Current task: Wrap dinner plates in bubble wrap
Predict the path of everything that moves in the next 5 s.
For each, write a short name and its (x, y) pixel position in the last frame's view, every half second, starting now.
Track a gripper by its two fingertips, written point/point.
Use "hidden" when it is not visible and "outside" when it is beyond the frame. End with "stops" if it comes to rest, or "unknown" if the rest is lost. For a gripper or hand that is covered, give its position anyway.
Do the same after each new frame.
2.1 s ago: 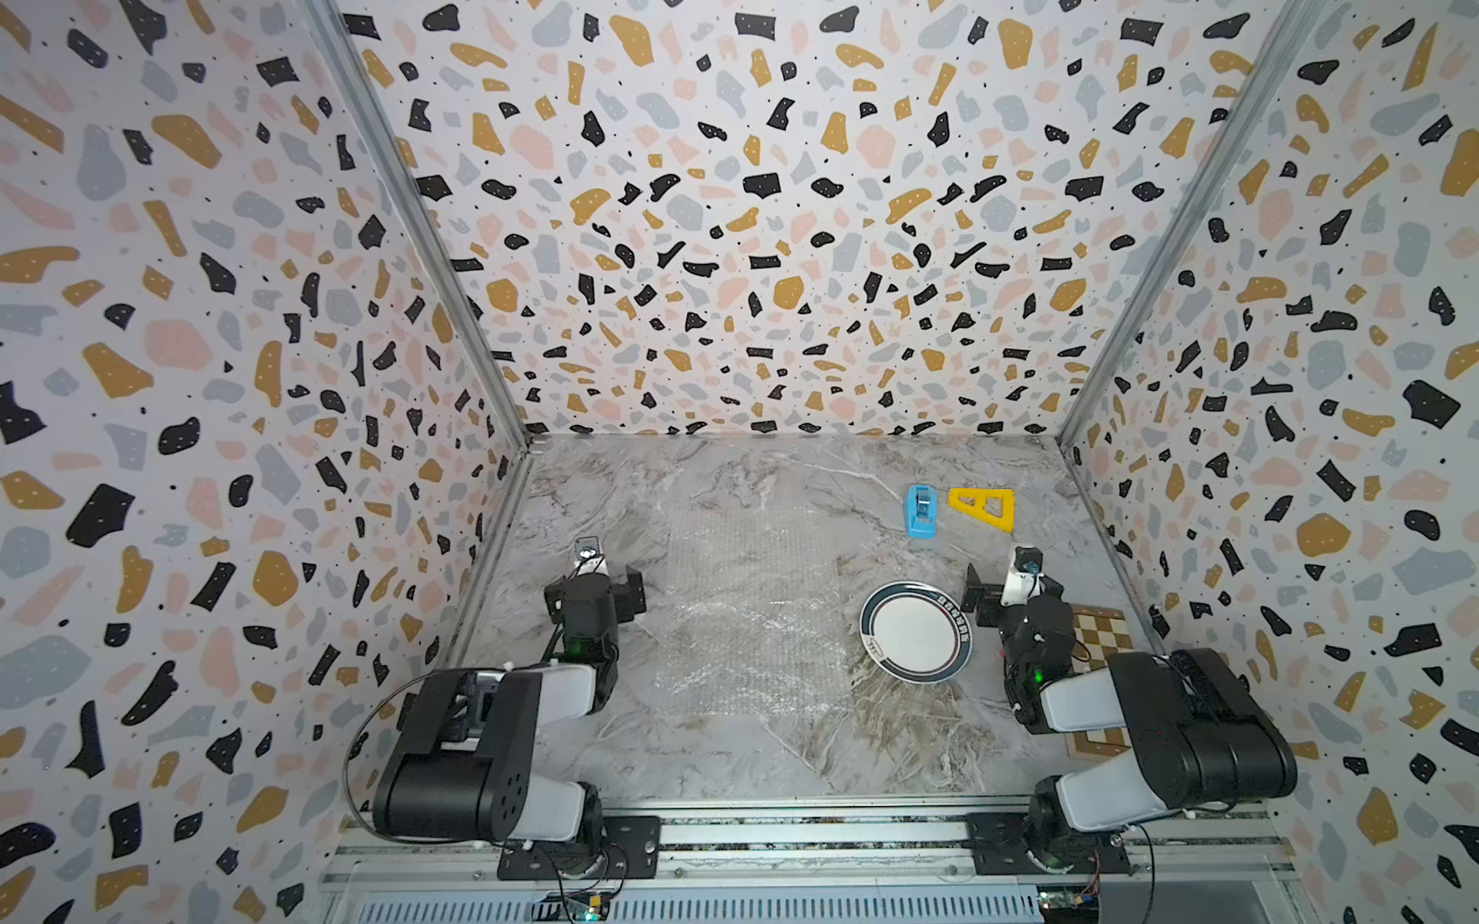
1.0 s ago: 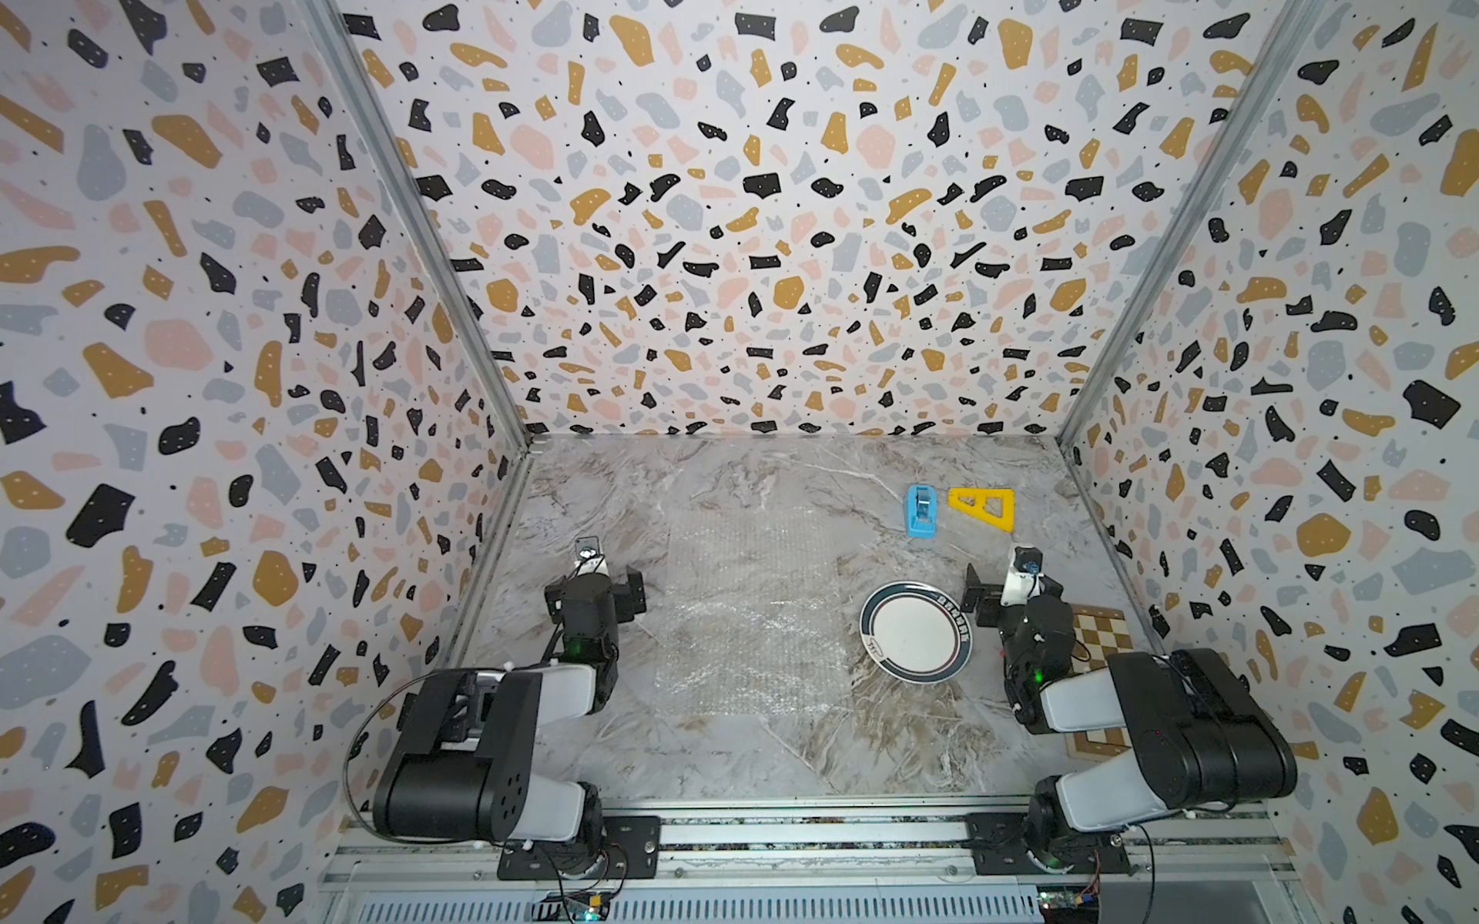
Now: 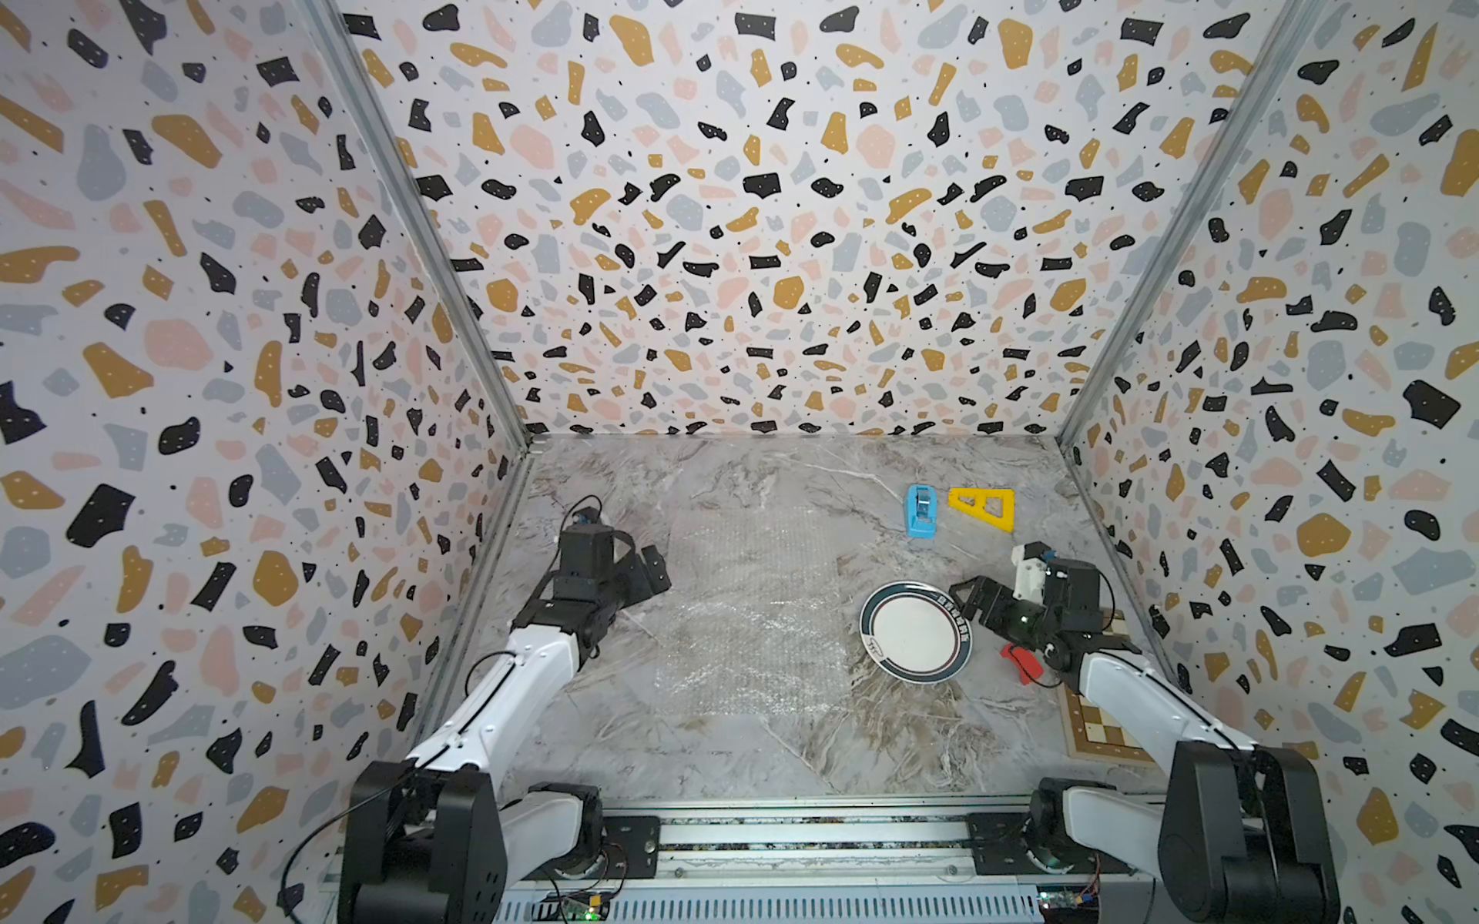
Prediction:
white dinner plate with dark rim: (915, 633) (909, 631) (902, 626) (866, 605) (795, 593) (756, 606) stops
left gripper: (652, 547)/(668, 584) (664, 575)/(681, 612) (666, 579)/(682, 616) (660, 587)/(676, 623) (655, 602)/(671, 636) (656, 615)/(672, 648) (654, 622)/(671, 656) (651, 654)/(664, 681) (658, 669)/(664, 683) (673, 635)/(678, 656) (692, 615)/(697, 630)
right gripper: (952, 591)/(980, 594) (944, 629)/(956, 623) (950, 633)/(957, 628) (915, 603)/(921, 598) (844, 582)/(848, 575) (802, 589)/(806, 582) (797, 592)/(801, 585) (799, 589)/(803, 580) (800, 585)/(805, 575) (782, 598)/(788, 587) (733, 623)/(743, 607)

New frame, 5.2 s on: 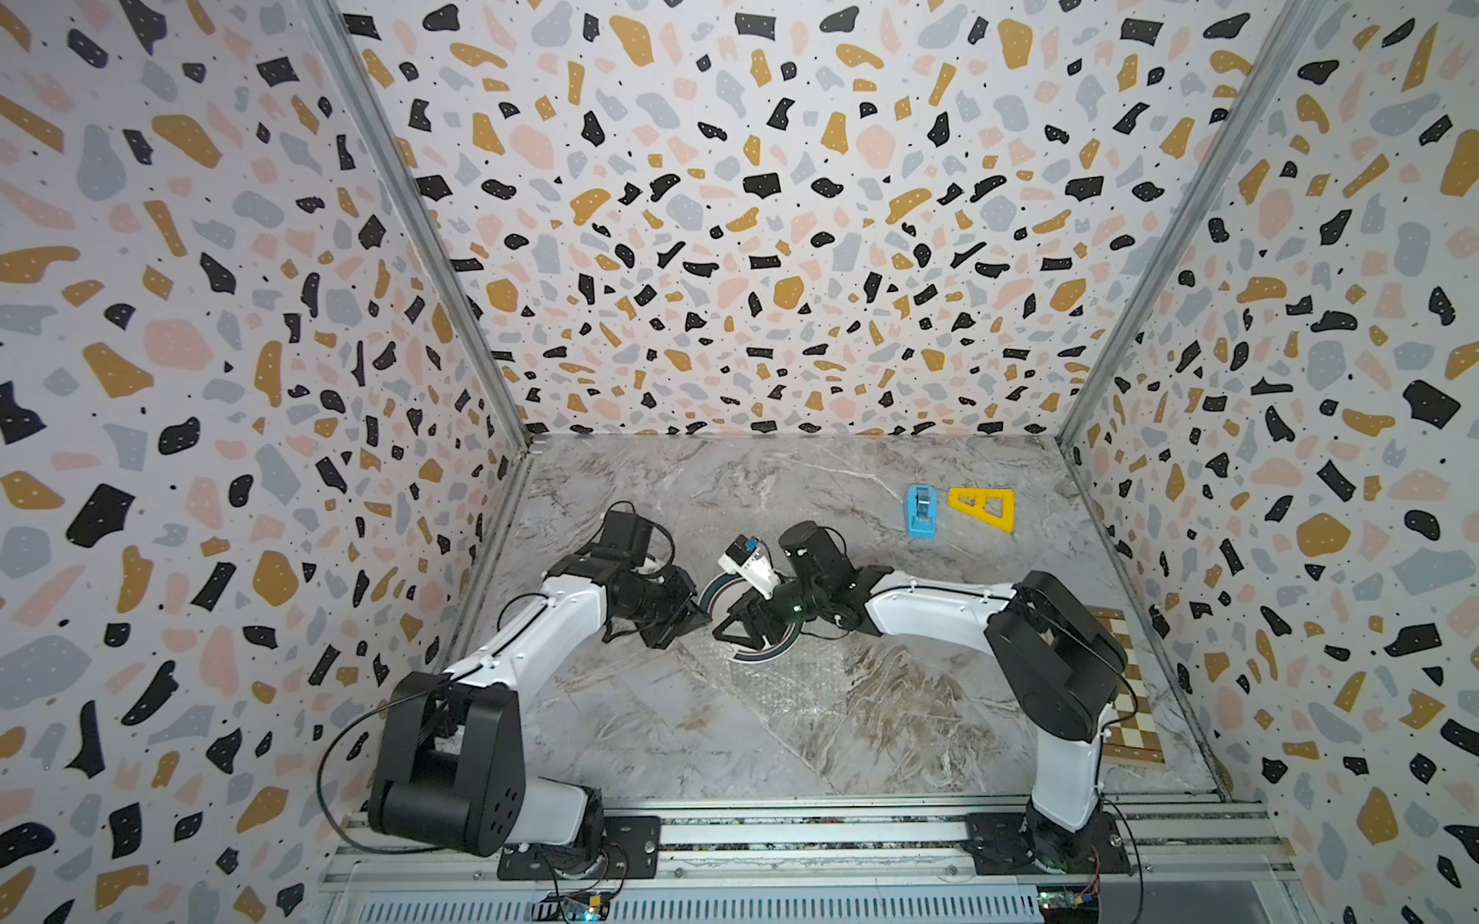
left gripper: (700, 608)/(705, 619) (714, 585)/(712, 607) (720, 586)/(711, 602) (740, 579)/(736, 590) (749, 594)/(744, 603) (751, 594)/(746, 603) (751, 594)/(746, 603) (753, 594)/(748, 603) (756, 592)/(750, 602) (758, 591)/(751, 601) (753, 579)/(746, 590)
right gripper: (714, 633)/(726, 614) (725, 613)/(732, 604) (749, 598)/(754, 591) (752, 596)/(756, 589) (764, 604)/(771, 599) (793, 695)/(821, 712) (799, 705)/(832, 732) (800, 682)/(826, 706) (780, 628)/(802, 649) (765, 589)/(783, 608) (773, 584)/(791, 608)

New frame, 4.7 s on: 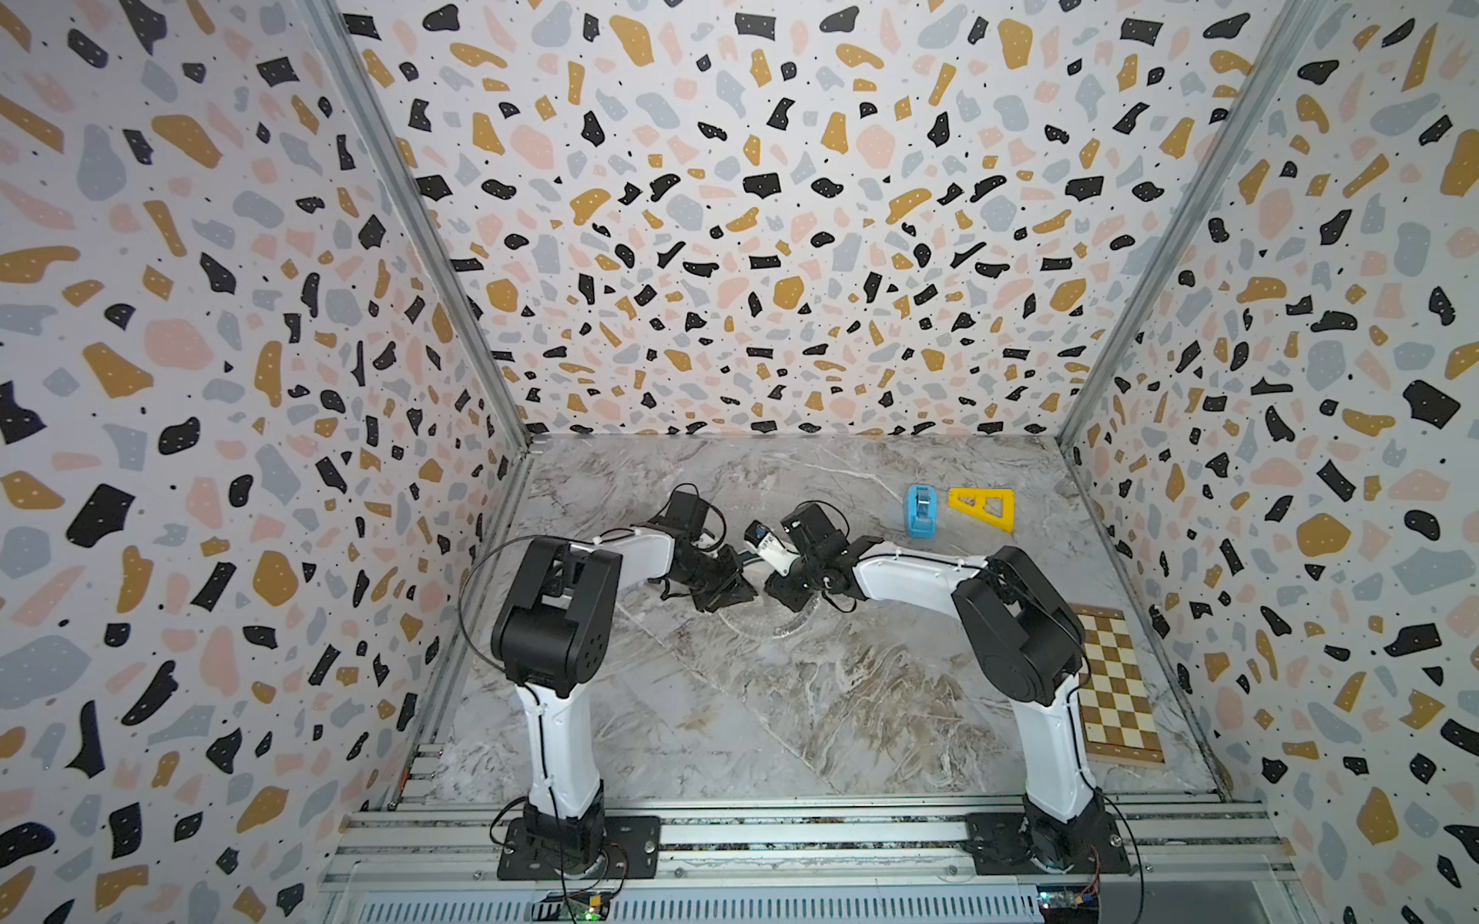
right gripper: (765, 589)/(783, 608) (776, 582)/(795, 608) (783, 577)/(800, 603) (785, 575)/(802, 601) (787, 571)/(806, 596) (792, 560)/(815, 584) (781, 583)/(804, 600) (775, 577)/(798, 595) (773, 577)/(795, 596) (777, 574)/(798, 594) (787, 561)/(805, 575)

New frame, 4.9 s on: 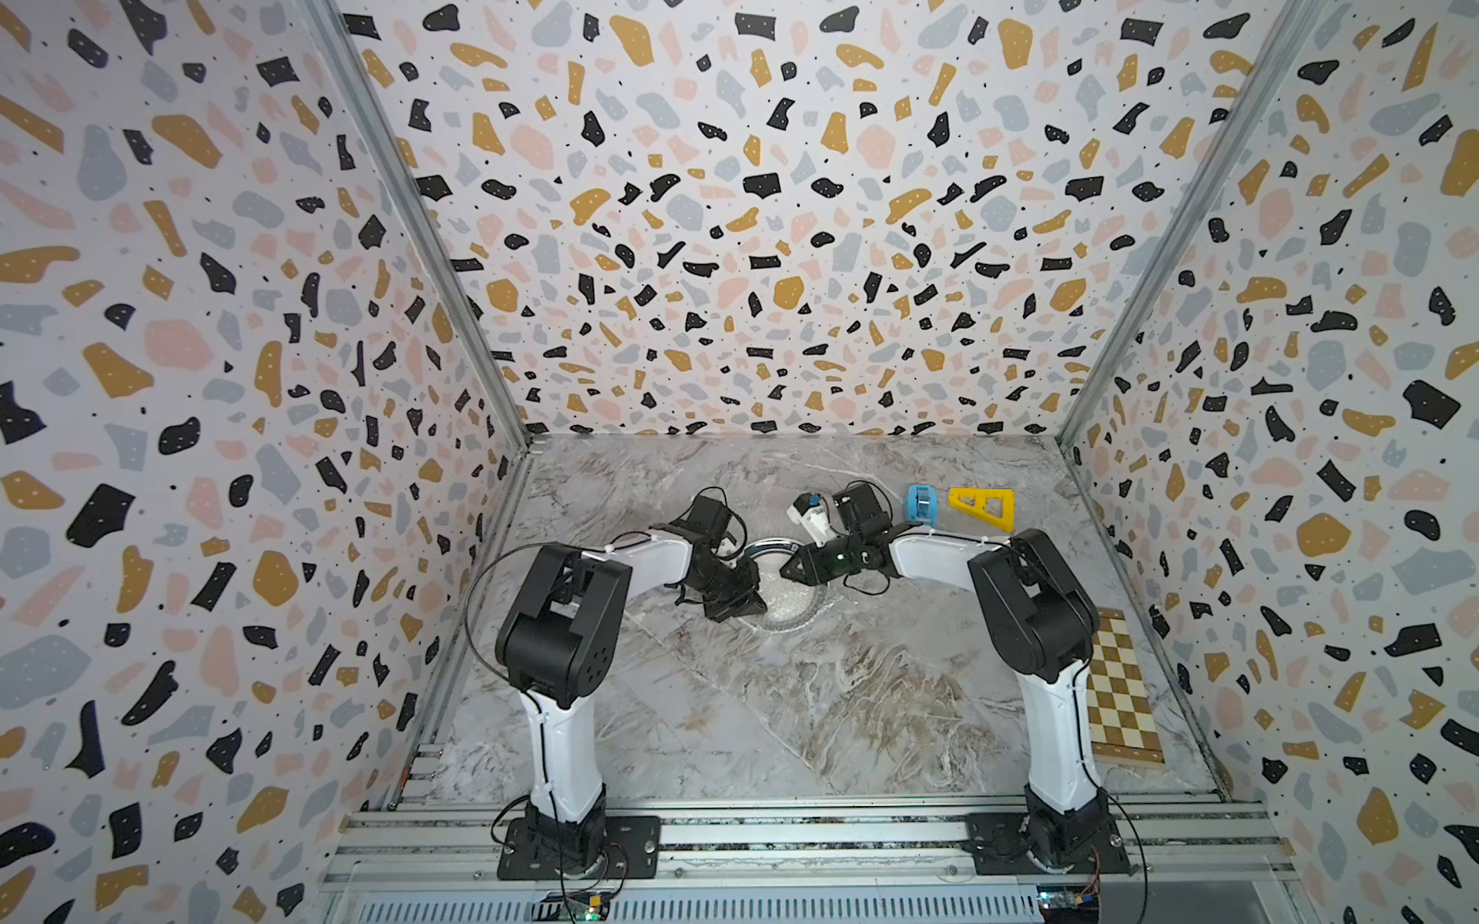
right gripper: (779, 571)/(800, 584) (821, 523)/(828, 540) (846, 494)/(846, 514) (848, 512)/(846, 528) (822, 522)/(825, 531) (796, 544)/(800, 551) (775, 575)/(782, 582) (773, 570)/(780, 579) (824, 527)/(839, 543) (851, 507)/(862, 527) (841, 508)/(853, 524)

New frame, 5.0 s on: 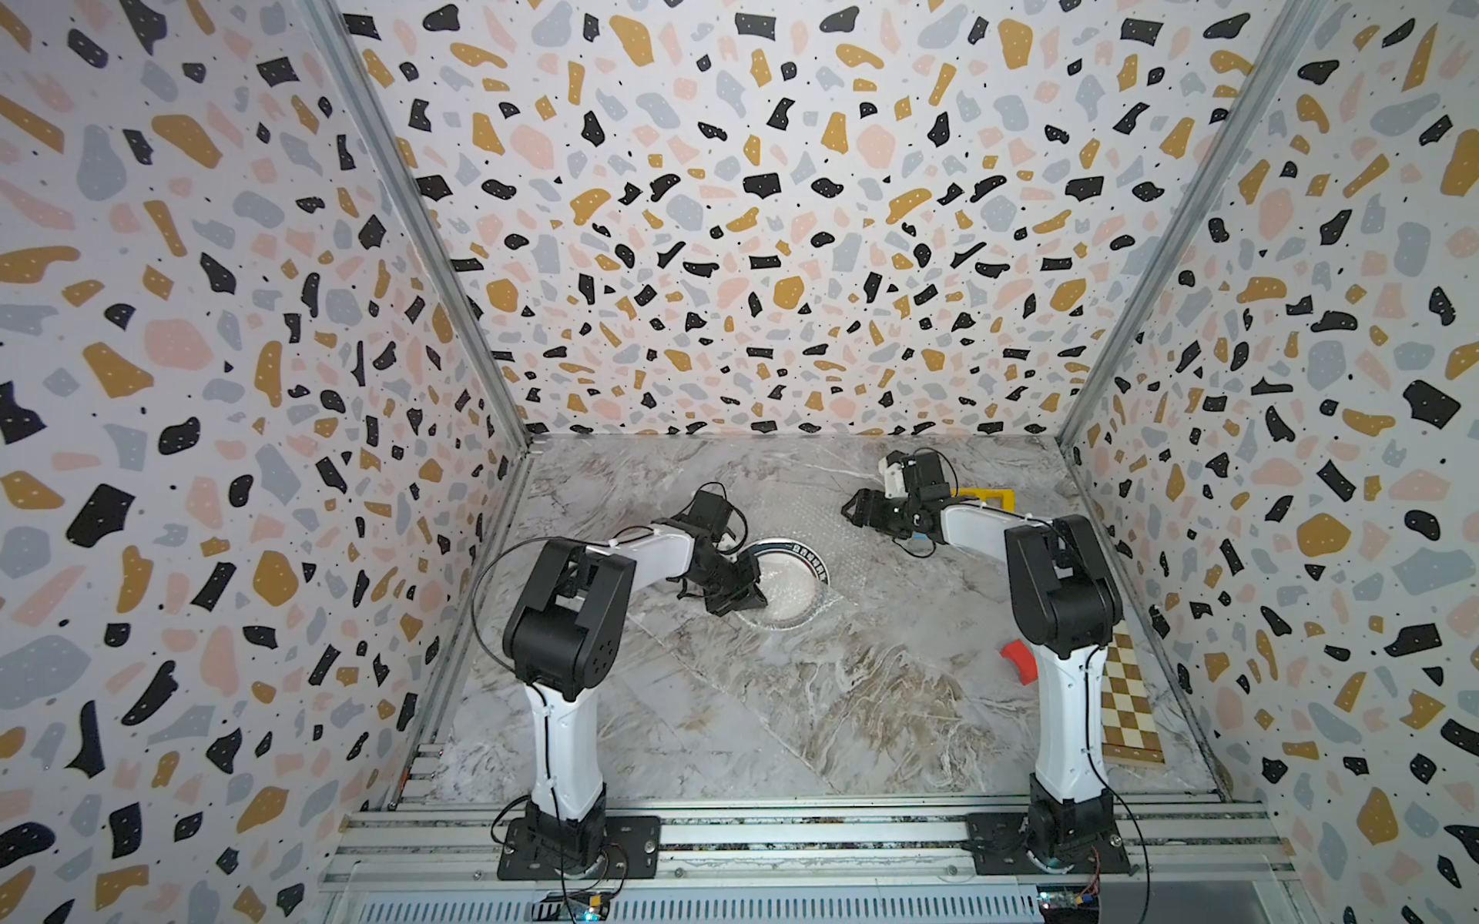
left gripper: (767, 601)/(760, 610) (767, 601)/(760, 610) (767, 601)/(760, 610) (767, 599)/(760, 608) (773, 565)/(764, 574) (774, 588)/(767, 598) (774, 596)/(767, 605) (770, 596)/(763, 605) (746, 521)/(729, 540) (748, 498)/(730, 522) (754, 495)/(742, 510)
right gripper: (841, 508)/(853, 524) (837, 520)/(843, 529) (786, 552)/(790, 559) (784, 593)/(790, 599) (783, 602)/(790, 609) (785, 603)/(792, 610) (781, 580)/(788, 591) (775, 595)/(782, 605) stops

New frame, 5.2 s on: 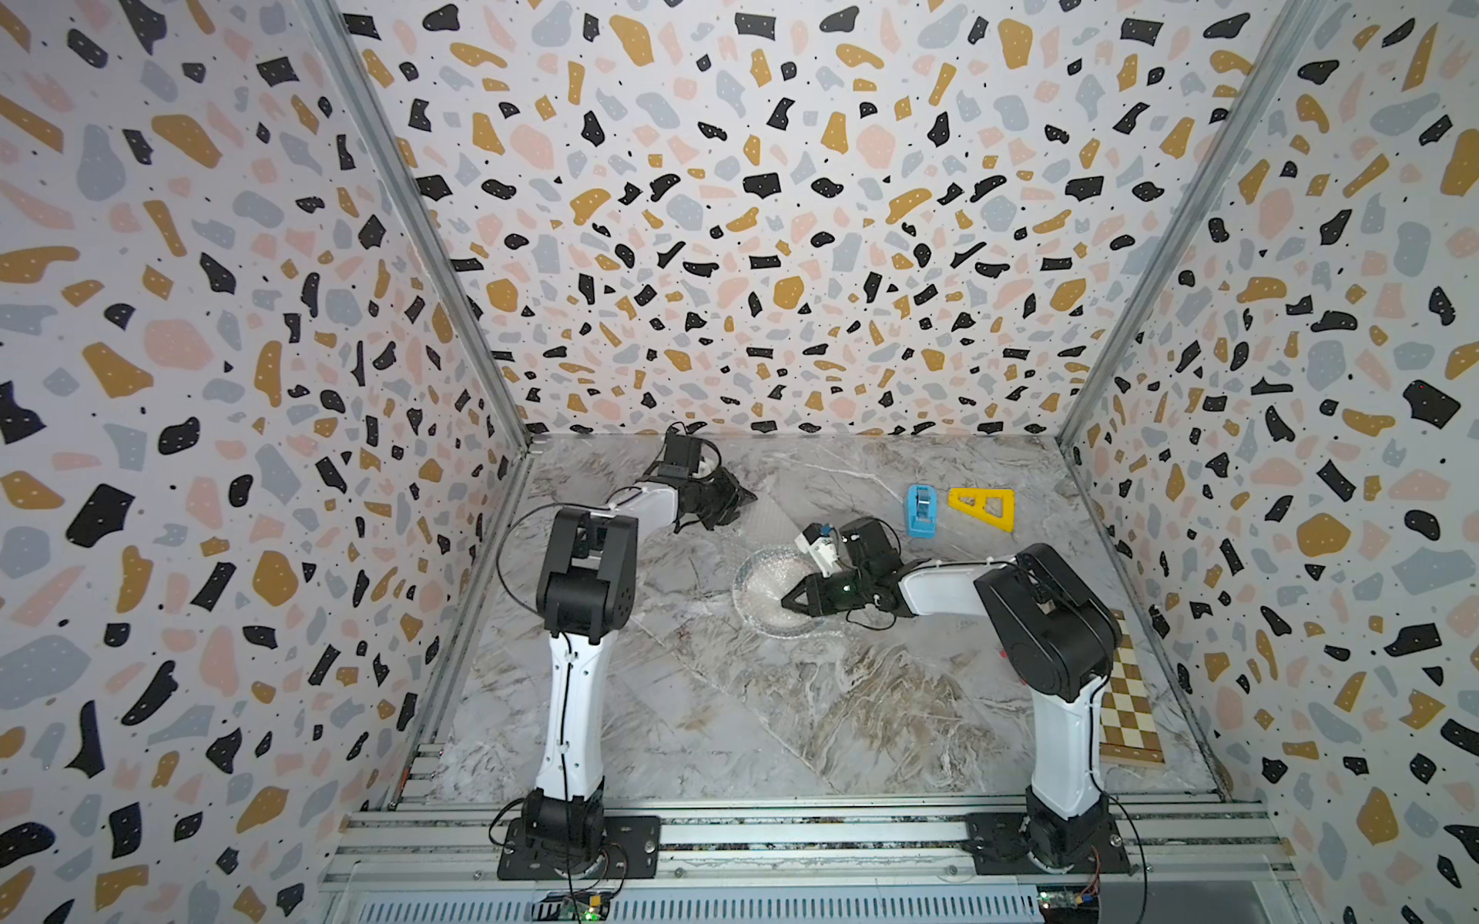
clear bubble wrap sheet: (779, 568) (780, 573) (782, 582) (785, 591) stops
left gripper: (756, 494)/(746, 506) (754, 513)/(748, 521) (763, 557)/(756, 566) (769, 595)/(762, 604) (772, 609)/(765, 618) (772, 612)/(765, 621) (772, 612)/(765, 621) (772, 589)/(765, 600) (782, 594)/(774, 603) (788, 608)/(779, 614) (786, 614)/(776, 621)
right gripper: (781, 601)/(788, 608) (781, 601)/(788, 608) (781, 602)/(788, 608) (782, 590)/(789, 598) (783, 557)/(792, 568) (781, 582)/(788, 592) (788, 612)/(795, 622) (788, 616)/(795, 624) (789, 617)/(796, 624) (791, 605)/(798, 613) (793, 587)/(800, 596)

